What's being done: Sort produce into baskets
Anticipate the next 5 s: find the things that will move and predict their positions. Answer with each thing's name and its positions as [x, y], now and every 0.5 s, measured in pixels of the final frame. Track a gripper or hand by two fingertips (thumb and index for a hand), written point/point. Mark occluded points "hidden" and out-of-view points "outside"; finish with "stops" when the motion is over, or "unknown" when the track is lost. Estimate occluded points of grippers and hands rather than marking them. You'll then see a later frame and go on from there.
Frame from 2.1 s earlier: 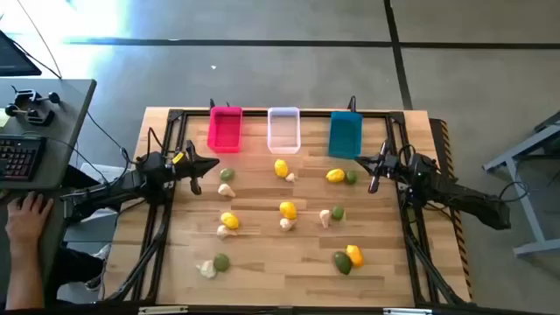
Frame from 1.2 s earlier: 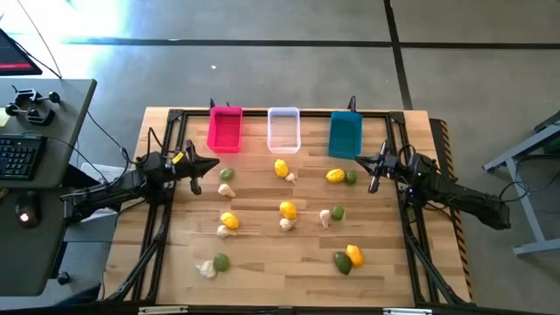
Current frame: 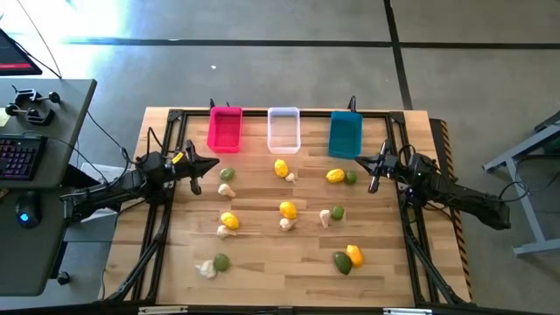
green lime: [227, 174] [227, 174] hidden hidden hidden hidden hidden [268, 139] [281, 131] [281, 135] [282, 138]
robot's left gripper: [219, 161]/[219, 161] [221, 169]/[221, 169] [238, 178]/[238, 178] [234, 168]/[235, 172] [228, 166]/[233, 176] [222, 166]/[227, 177] [225, 175]/[227, 181] [264, 136]/[265, 142] [277, 130]/[276, 135] [279, 136]/[278, 141] [279, 136]/[278, 141]

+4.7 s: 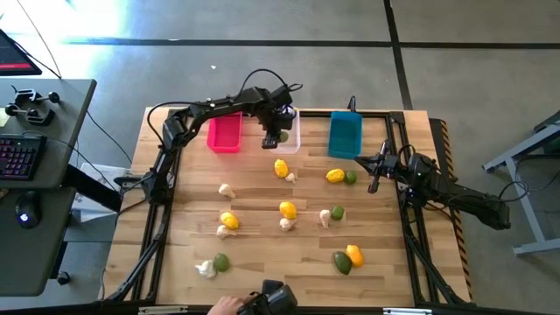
hand on the left: [242, 305]/[253, 296] [244, 305]/[255, 295] [245, 305]/[258, 294] [249, 311]/[262, 304] outside outside outside outside outside outside outside
robot's left gripper: [279, 135]/[278, 140] [279, 138]/[279, 143] [280, 136]/[279, 145] [284, 133]/[284, 134] [295, 132]/[295, 132] [274, 145]/[274, 145] [258, 152]/[258, 152] stops
robot's right gripper: [354, 158]/[354, 158] [354, 158]/[354, 158] [354, 158]/[354, 158] [354, 158]/[354, 158] [353, 162]/[353, 162] [353, 162]/[353, 162] [353, 162]/[353, 162] [351, 158]/[351, 158] [338, 168]/[341, 159] [316, 176]/[321, 165] [290, 181]/[295, 170]

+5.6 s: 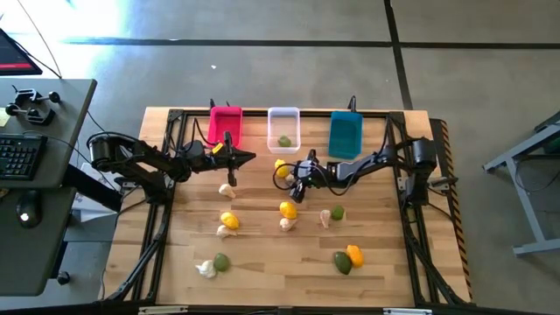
white garlic bulb: [291, 178] [292, 169] [308, 145] hidden hidden hidden [341, 128] stops
yellow lemon: hidden [335, 176] [335, 176] [335, 176] [335, 176] [335, 176] [335, 176] [335, 176] [334, 176] [317, 181] [284, 164]
robot's left gripper: [257, 156]/[257, 156] [257, 155]/[257, 155] [254, 147]/[254, 147] [258, 144]/[258, 144] [259, 147]/[259, 147] [258, 149]/[258, 149] [259, 150]/[259, 150] [258, 153]/[258, 153] [258, 157]/[258, 157] [251, 155]/[251, 155] [247, 150]/[247, 150]
robot's right gripper: [286, 184]/[291, 174] [288, 180]/[290, 176] [324, 133]/[327, 130] [340, 126]/[343, 124] [339, 130]/[345, 127] [335, 134]/[342, 127] [332, 176]/[335, 164] [335, 180]/[335, 165] [337, 185]/[334, 171] [320, 186]/[320, 180] [269, 179]/[270, 173]

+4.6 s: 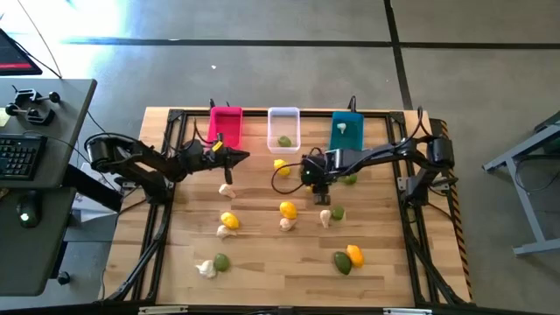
yellow lemon: [313, 182] [277, 159] [246, 139] [235, 130] [231, 129] [226, 134] [222, 136] stops
robot's left gripper: [250, 155]/[250, 155] [244, 149]/[244, 149] [234, 144]/[234, 144] [229, 142]/[229, 142] [227, 140]/[227, 140] [227, 139]/[227, 139] [228, 140]/[228, 140] [230, 145]/[230, 145] [242, 159]/[242, 159] [244, 182]/[244, 182] [227, 214]/[227, 214]
robot's right gripper: [311, 189]/[311, 183] [264, 172]/[265, 166] [241, 139]/[244, 134] [228, 131]/[231, 126] [229, 134]/[234, 129] [229, 136]/[234, 130] [234, 136]/[234, 136] [259, 136]/[259, 136] [299, 149]/[299, 149] [310, 150]/[310, 150] [309, 151]/[309, 151]

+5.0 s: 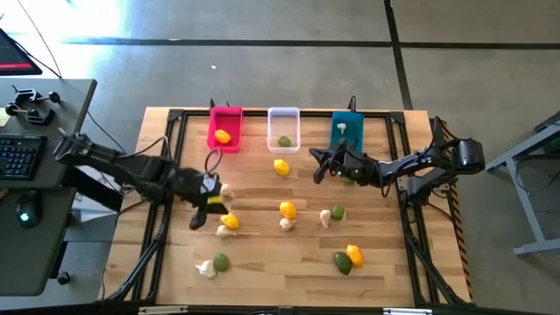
green lime: [221, 262] [221, 262] hidden hidden hidden hidden hidden hidden hidden [280, 126] [282, 123]
hand on the left: outside outside outside outside outside outside outside outside outside [248, 305]/[244, 297] [246, 298]/[252, 288]
robot's left gripper: [227, 214]/[227, 214] [219, 247]/[219, 248] [227, 257]/[223, 265] [227, 258]/[220, 268] [227, 257]/[218, 267] [228, 253]/[219, 261] [226, 255]/[221, 260] [239, 240]/[236, 245] [272, 161]/[272, 167] [277, 122]/[278, 127] [281, 119]/[281, 124]

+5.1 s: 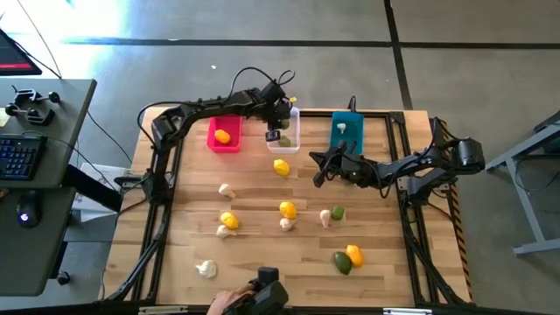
yellow lemon: [282, 167] [282, 167] [282, 167] [282, 167] [282, 167] [282, 167] [282, 167] [279, 167] [253, 152] [232, 129] [227, 117]
robot's left gripper: [281, 120]/[282, 125] [279, 124]/[279, 128] [282, 122]/[282, 129] [290, 121]/[290, 125] [285, 120]/[285, 120] [259, 143]/[259, 143] [240, 152]/[240, 152] [239, 156]/[239, 156] [232, 146]/[232, 146] [223, 135]/[223, 135] [222, 132]/[222, 132]
robot's right gripper: [310, 154]/[310, 154] [310, 154]/[310, 154] [310, 154]/[310, 154] [309, 156]/[309, 156] [294, 171]/[299, 162] [278, 174]/[284, 162] [277, 169]/[283, 159] [279, 173]/[282, 167] [253, 157]/[255, 154] [231, 125]/[234, 122] [232, 123]/[234, 120]

